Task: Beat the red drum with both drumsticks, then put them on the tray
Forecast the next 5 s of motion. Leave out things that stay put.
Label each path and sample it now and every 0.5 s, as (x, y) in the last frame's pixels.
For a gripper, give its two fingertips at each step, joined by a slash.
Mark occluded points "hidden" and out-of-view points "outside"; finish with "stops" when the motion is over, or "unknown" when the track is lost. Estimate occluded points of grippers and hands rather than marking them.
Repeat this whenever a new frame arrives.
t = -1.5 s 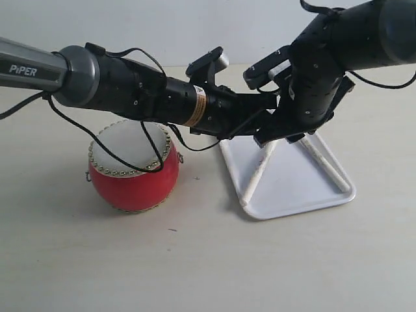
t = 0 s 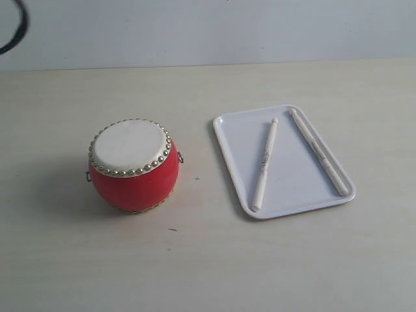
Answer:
robot's right gripper: outside outside outside outside (399, 224)/(399, 223) stops

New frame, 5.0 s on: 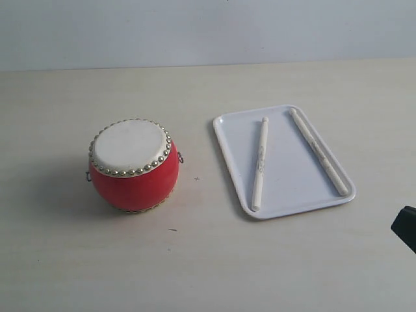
robot's right gripper: (399, 224)/(399, 223) (403, 218)/(403, 217) outside outside outside outside stops

